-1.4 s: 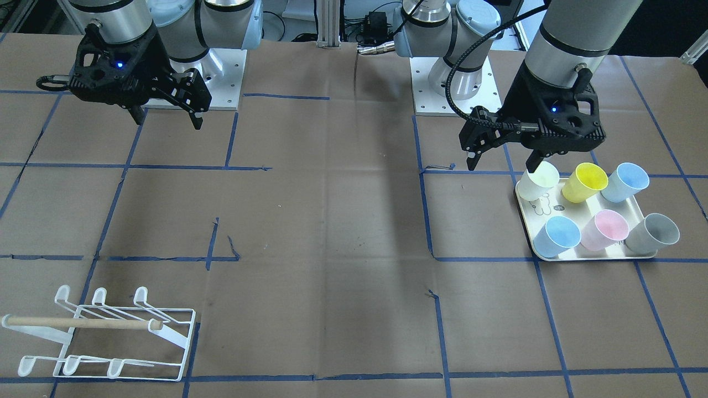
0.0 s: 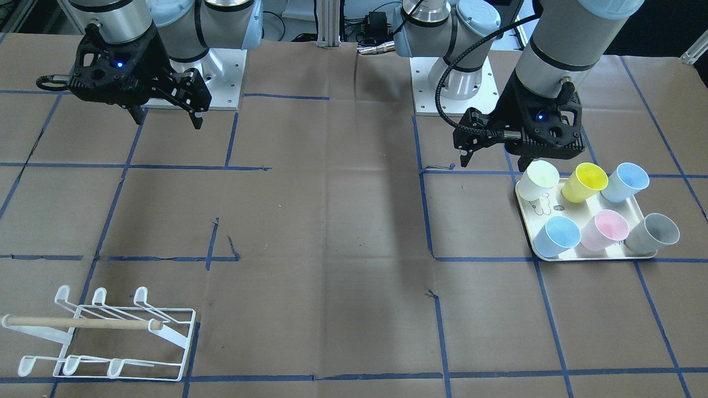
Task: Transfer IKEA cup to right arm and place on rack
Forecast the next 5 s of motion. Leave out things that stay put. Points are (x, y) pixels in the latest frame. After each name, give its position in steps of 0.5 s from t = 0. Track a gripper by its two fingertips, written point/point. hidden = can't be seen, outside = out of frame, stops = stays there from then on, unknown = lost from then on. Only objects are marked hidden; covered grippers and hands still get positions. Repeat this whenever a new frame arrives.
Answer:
light blue cup: (556, 235) (556, 235) (556, 235) (556, 235) (556, 235) (556, 235) (556, 235) (556, 235) (556, 235) (562, 235) (576, 232)
robot's left gripper: (518, 168)/(466, 164) (520, 169)/(467, 164) (544, 170)/(492, 168) (610, 173)/(560, 172) (608, 190)/(561, 190) (607, 217)/(564, 215) (587, 228)/(548, 227) (568, 227)/(531, 228) (569, 234)/(535, 234) (559, 236)/(551, 236) (559, 231)/(558, 231)
robot's right gripper: (198, 125)/(145, 121) (198, 126)/(145, 122) (198, 125)/(145, 121) (198, 125)/(145, 121) (198, 125)/(146, 121) (199, 125)/(147, 121) (199, 126)/(147, 122) (200, 129)/(149, 124) (207, 136)/(156, 132) (231, 160)/(187, 157) (249, 174)/(217, 172)

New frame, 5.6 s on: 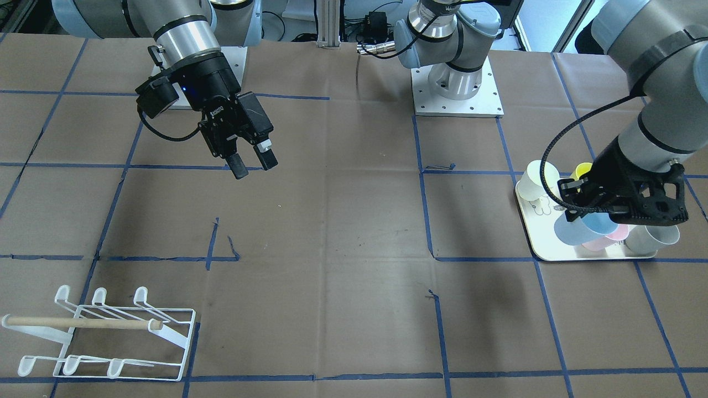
light blue cup: (583, 226) (524, 240) (465, 255) (412, 242) (373, 212) (346, 183) stops
robot's left gripper: (570, 217)/(569, 217) (513, 218)/(512, 218) (454, 235)/(453, 234) (400, 217)/(399, 216) (369, 186)/(369, 185) (344, 162)/(343, 161) stops
robot's right gripper: (271, 168)/(245, 177) (269, 171)/(253, 181) (273, 170)/(268, 176) (275, 174)/(271, 178) (280, 173)/(281, 174) (310, 179)/(309, 177) (318, 182)/(316, 180) (326, 182)/(323, 180) (337, 185)/(334, 181) (338, 186)/(335, 182) (339, 191)/(336, 186)

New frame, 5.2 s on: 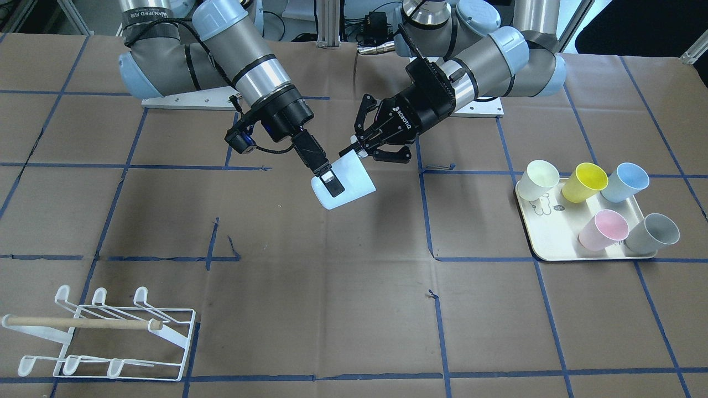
light blue cup: (343, 181) (344, 181) (344, 181) (342, 180) (317, 196) (252, 230) (169, 273) (122, 310) (92, 345) (76, 365) (86, 361)
robot's left gripper: (341, 159)/(340, 158) (341, 159)/(340, 158) (344, 162)/(340, 157) (367, 181)/(339, 140) (415, 199)/(378, 159) (479, 237)/(435, 212) (503, 245)/(455, 238) (503, 203)/(457, 204) (506, 159)/(459, 163) (507, 131)/(460, 134) (530, 126)/(484, 128)
robot's right gripper: (339, 193)/(336, 187) (340, 196)/(337, 190) (342, 196)/(339, 191) (342, 195)/(339, 191) (323, 208)/(322, 205) (258, 241)/(248, 244) (173, 284)/(143, 287) (118, 338)/(75, 341) (77, 378)/(30, 379) (86, 382)/(41, 381) (97, 376)/(53, 375)

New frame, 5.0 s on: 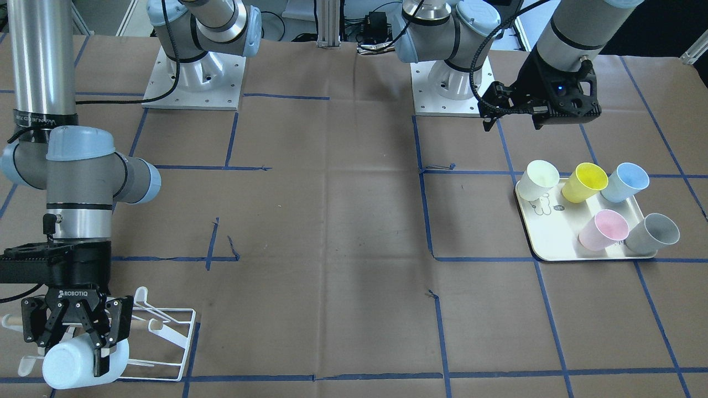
light blue cup: (86, 360) (101, 363) (115, 367) (128, 369) stops
white cup: (538, 180) (538, 180) (538, 180) (538, 180) (538, 180) (538, 180) (538, 180) (548, 181) (559, 184) (563, 188) (567, 191)
robot's left gripper: (534, 126)/(488, 128) (575, 132)/(532, 131) (569, 158)/(529, 157) (552, 181)/(515, 181) (543, 180)/(508, 179) (545, 176)/(511, 176) (539, 179)/(517, 179) (533, 181)/(532, 181) (566, 171)/(565, 171) (601, 157)/(600, 157) (580, 170)/(579, 169)
robot's right gripper: (98, 376)/(54, 375) (113, 377)/(71, 376) (125, 372)/(68, 372) (134, 362)/(73, 365) (154, 306)/(82, 314) (254, 220)/(192, 239) (312, 171)/(268, 193) (304, 156)/(281, 173) (303, 175)/(294, 189) (294, 188)/(290, 199) (256, 157)/(260, 171)

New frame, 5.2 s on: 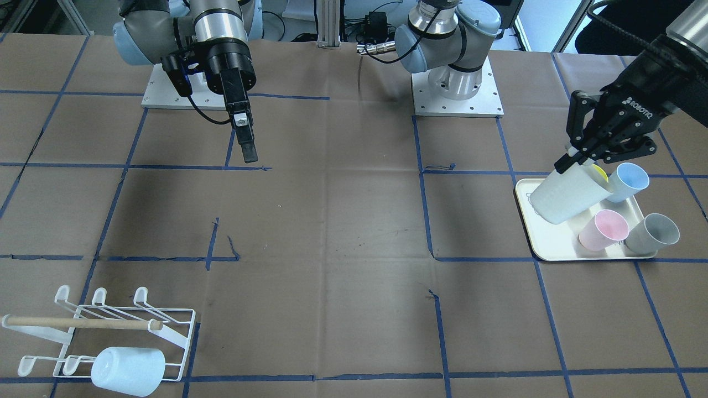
white cup: (569, 192) (508, 190) (447, 188) (398, 179) (374, 163) (368, 159) (363, 156) stops
robot's left gripper: (559, 172)/(558, 171) (492, 178)/(491, 177) (432, 178)/(432, 177) (389, 155)/(389, 154) (372, 144)/(371, 143) (360, 137)/(359, 136) stops
robot's right gripper: (246, 146)/(252, 162) (243, 136)/(251, 155) (261, 134)/(271, 151) (267, 141)/(277, 153) (291, 142)/(298, 149) (314, 144)/(319, 146) (329, 153)/(333, 152) (340, 158)/(343, 157) (349, 165)/(350, 162) (354, 166)/(354, 163) (357, 167)/(356, 165)

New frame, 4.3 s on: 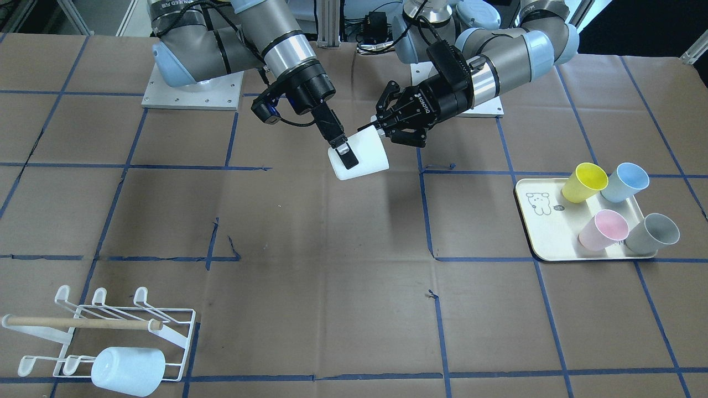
white cup: (358, 154) (358, 154) (354, 159) (346, 167) (339, 176) (278, 223) (184, 277) (84, 320) (6, 355) (4, 367) (6, 373)
robot's left gripper: (359, 136)/(358, 135) (359, 136)/(358, 135) (360, 138)/(358, 133) (377, 154)/(357, 113) (434, 178)/(402, 137) (505, 216)/(461, 187) (524, 227)/(481, 217) (539, 196)/(496, 196) (543, 147)/(497, 151) (540, 126)/(492, 130) (538, 125)/(490, 129)
robot's right gripper: (353, 166)/(353, 163) (356, 167)/(356, 165) (357, 166)/(356, 164) (355, 167)/(355, 165) (346, 178)/(348, 177) (270, 241)/(272, 242) (179, 286)/(171, 287) (63, 323)/(39, 316) outside outside (2, 391)/outside

